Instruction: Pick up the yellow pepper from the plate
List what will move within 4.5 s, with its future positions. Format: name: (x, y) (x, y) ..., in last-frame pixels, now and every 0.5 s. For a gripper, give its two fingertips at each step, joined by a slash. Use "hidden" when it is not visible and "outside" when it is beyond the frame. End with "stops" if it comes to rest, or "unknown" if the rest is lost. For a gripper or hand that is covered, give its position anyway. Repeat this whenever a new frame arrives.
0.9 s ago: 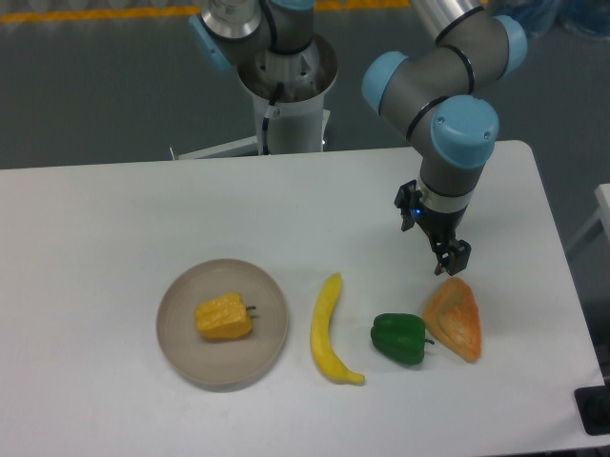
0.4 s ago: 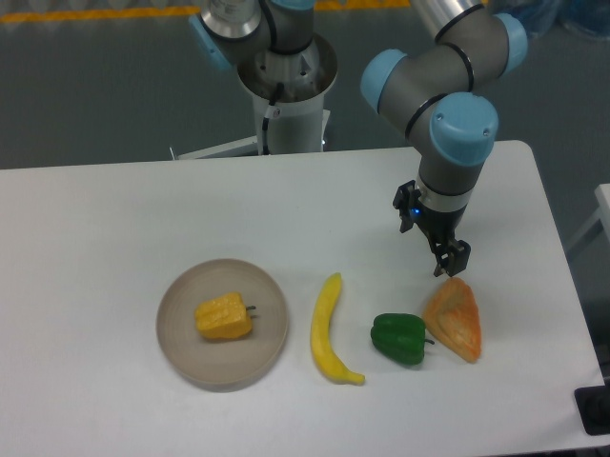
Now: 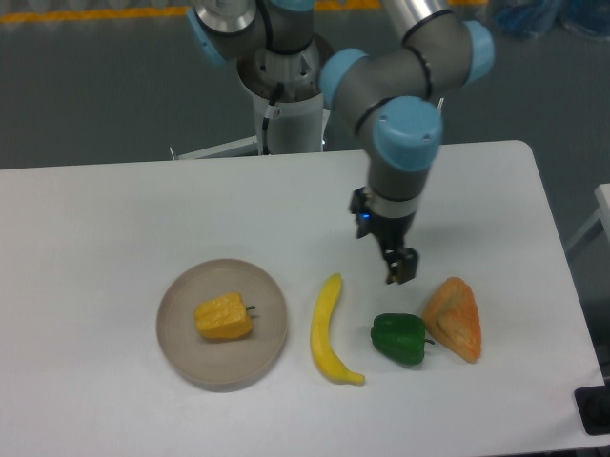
yellow bell pepper: (224, 317) (224, 317) (224, 317) (224, 317) (224, 317) (225, 322) (253, 310) (318, 292) (388, 266) (424, 253)
gripper: (398, 277)/(370, 235) (313, 295)/(290, 252) (267, 316)/(245, 273) (243, 331)/(225, 287) (236, 335)/(219, 293) (231, 325)/(226, 313) (254, 319)/(247, 306) (332, 295)/(321, 283) (403, 266)/(393, 255) (438, 253)/(430, 245)

